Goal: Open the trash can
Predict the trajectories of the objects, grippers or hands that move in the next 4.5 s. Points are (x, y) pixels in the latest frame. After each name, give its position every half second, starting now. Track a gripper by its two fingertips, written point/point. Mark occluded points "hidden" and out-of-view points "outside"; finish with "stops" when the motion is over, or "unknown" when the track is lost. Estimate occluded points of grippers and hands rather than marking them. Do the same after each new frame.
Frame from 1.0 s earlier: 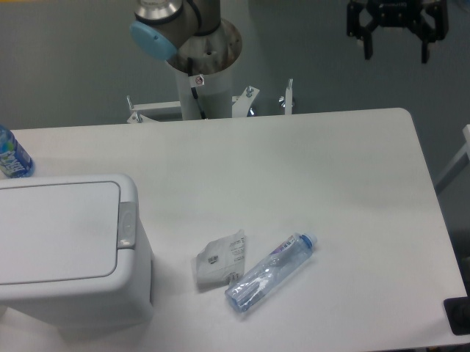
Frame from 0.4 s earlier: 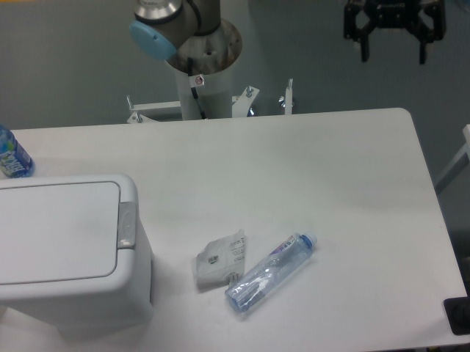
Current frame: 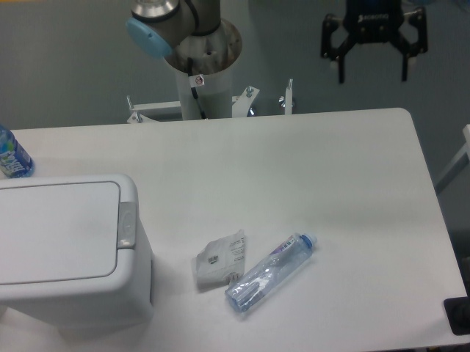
white trash can lid: (57, 232) (57, 232) (57, 232) (57, 232) (57, 232) (57, 232) (57, 232) (23, 221) (8, 227) (3, 229)
gripper: (399, 78)/(341, 81) (336, 129)/(276, 134) (260, 183)/(201, 183) (223, 222)/(163, 221) (207, 232)/(148, 231) (196, 237)/(137, 235) (190, 239)/(132, 236) (190, 240)/(132, 237) (196, 235)/(135, 233) (315, 166)/(258, 171)

